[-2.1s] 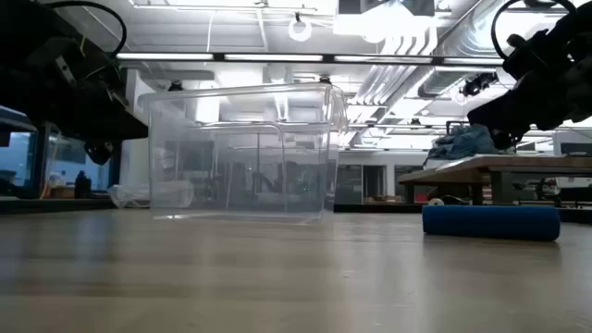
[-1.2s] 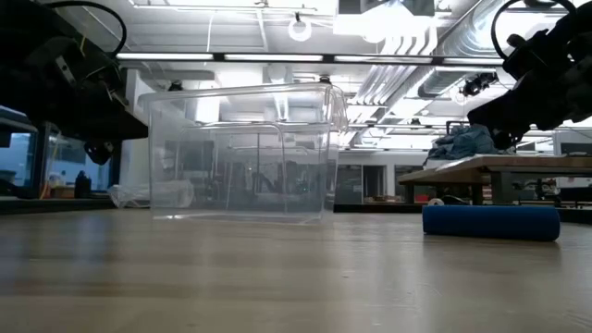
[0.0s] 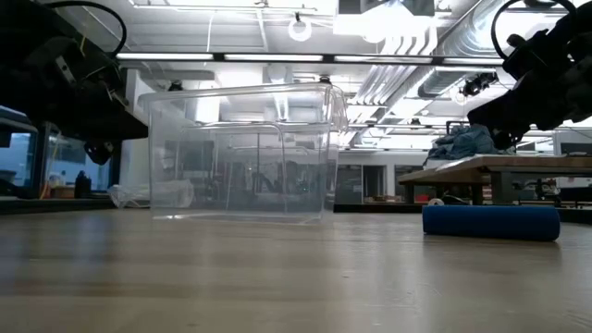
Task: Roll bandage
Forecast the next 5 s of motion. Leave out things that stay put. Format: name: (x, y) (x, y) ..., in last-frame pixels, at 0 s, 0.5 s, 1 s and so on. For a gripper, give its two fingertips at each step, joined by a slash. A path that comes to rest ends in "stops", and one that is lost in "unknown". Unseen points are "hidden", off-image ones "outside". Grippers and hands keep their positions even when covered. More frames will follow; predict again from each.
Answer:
clear plastic bin: (244, 153) (244, 153) (245, 153) (252, 153) (258, 153) (261, 153) (277, 153) (330, 157) (335, 161) (325, 162) (300, 164)
robot's left gripper: (148, 136)/(148, 136) (148, 136)/(148, 136) (148, 136)/(148, 136) (148, 136)/(148, 136) (159, 32)/(159, 31) (150, 10)/(150, 10) (211, 101)/(211, 101) (254, 139)/(254, 139) (212, 98)/(212, 98) (202, 74)/(202, 74) (225, 77)/(225, 77)
robot's right gripper: (469, 119)/(469, 119) (468, 119)/(467, 119) outside outside/(350, 0) outside outside (379, 21)/(379, 21) (388, 25)/(388, 25) (469, 88)/(469, 88) (384, 134)/(384, 134) (384, 116)/(384, 116)

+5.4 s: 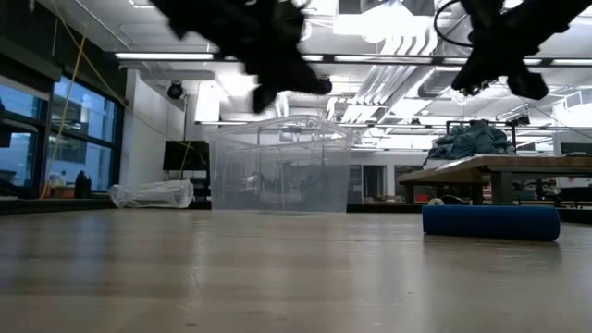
blue bandage roll: (491, 222) (491, 222) (491, 222) (492, 224) (471, 223) (439, 221) (426, 223) (381, 226) (342, 226) (313, 226) (305, 228)
robot's left gripper: (334, 87)/(334, 87) (476, 154)/(476, 154) (494, 220)/(494, 220) (503, 227)/(503, 227) (438, 251)/(438, 251) (395, 265)/(395, 265) (347, 279)/(347, 279) (291, 252)/(291, 252) (185, 238)/(185, 238) (130, 220)/(130, 220) (160, 164)/(160, 164)
robot's right gripper: (455, 89)/(455, 89) (493, 141)/(493, 141) (486, 179)/(486, 179) (484, 216)/(484, 216) (507, 229)/(507, 229) (538, 223)/(538, 223) (568, 227)/(568, 227) (570, 229)/(570, 229) (558, 241)/(558, 241) (513, 235)/(513, 235) (495, 219)/(495, 219)

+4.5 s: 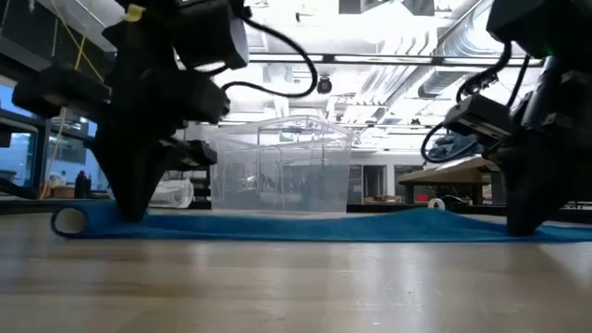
blue bandage roll: (313, 226) (305, 228) (307, 228) (307, 228) (320, 229) (333, 229) (333, 229) (331, 229) (332, 229) (343, 230) (363, 230)
robot's left gripper: (130, 220)/(130, 220) (160, 164)/(160, 164) (90, 129)/(90, 129) (46, 197)/(46, 197) (100, 217)/(100, 217) (135, 207)/(135, 207) (215, 201)/(215, 201) (208, 139)/(208, 139) (177, 135)/(177, 135) (136, 159)/(136, 159) (121, 203)/(121, 203)
robot's right gripper: (513, 235)/(513, 235) (495, 219)/(495, 219) (486, 187)/(486, 187) (508, 181)/(508, 181) (506, 181)/(506, 181) (505, 180)/(505, 180) (492, 174)/(492, 174) (401, 185)/(401, 185) (398, 228)/(398, 228) (451, 239)/(451, 239) (461, 242)/(461, 242)

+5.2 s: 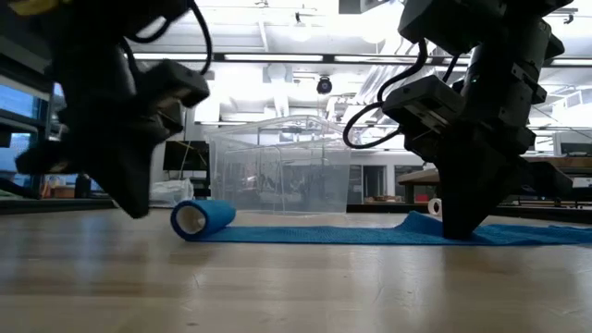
blue bandage roll: (370, 230) (373, 230) (385, 230) (395, 230) (404, 230) (438, 229) (453, 228) stops
robot's left gripper: (142, 218)/(142, 218) (189, 227)/(189, 227) (271, 150)/(271, 150) (192, 201)/(192, 201) (220, 242)/(220, 242) (313, 161)/(313, 161) (311, 157)/(311, 157) (318, 156)/(318, 156) (317, 156)/(317, 156) (294, 180)/(294, 180) (317, 183)/(317, 183)
robot's right gripper: (461, 243)/(461, 243) (461, 244)/(461, 244) (457, 243)/(457, 243) (456, 243)/(456, 243) (455, 243)/(455, 243) (454, 242)/(454, 242) (474, 222)/(474, 222) (525, 203)/(525, 203) (560, 235)/(560, 235) (581, 236)/(581, 236) (586, 230)/(586, 230)

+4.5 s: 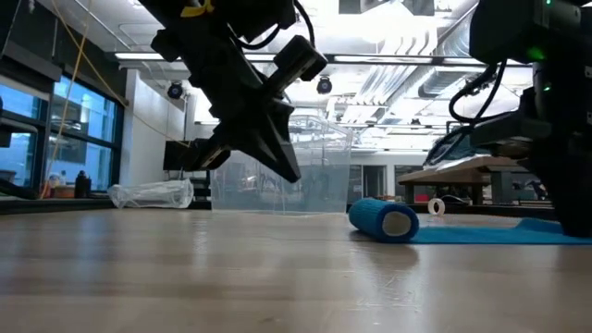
robot's left gripper: (294, 180)/(294, 180) (323, 187)/(323, 187) (368, 234)/(368, 234) (374, 213)/(374, 213) (443, 142)/(443, 142) (350, 164)/(350, 164) (349, 151)/(349, 151) (375, 146)/(396, 126) (367, 198)/(407, 168) (361, 217)/(404, 190) (418, 138)/(449, 98)
robot's right gripper: (583, 236)/(583, 236) (586, 230)/(586, 230) (581, 230)/(581, 230) (577, 229)/(577, 229) (565, 222)/(565, 222) (567, 184)/(567, 184) outside outside (590, 181)/(590, 181) (575, 180)/(575, 180) (565, 178)/(565, 178)

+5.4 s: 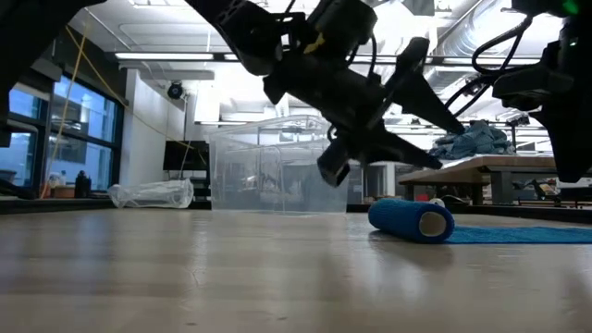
blue bandage roll: (459, 228) (457, 228) (457, 228) (457, 228) (457, 228) (472, 226) (510, 222) (525, 221) stops
robot's left gripper: (440, 168)/(462, 137) (408, 206)/(438, 179) (415, 201)/(443, 173) (399, 139)/(423, 111) (302, 204)/(304, 203) (365, 225)/(365, 225) (492, 104)/(492, 104) (433, 65)/(433, 65) (327, 46)/(327, 46) (279, 54)/(279, 54) (283, 58)/(283, 58)
robot's right gripper: (566, 179)/(566, 179) (569, 179)/(569, 179) (556, 176)/(556, 176) (586, 180)/(586, 180) outside outside outside outside (538, 161)/(538, 161) (480, 181)/(480, 181) (477, 204)/(477, 204)

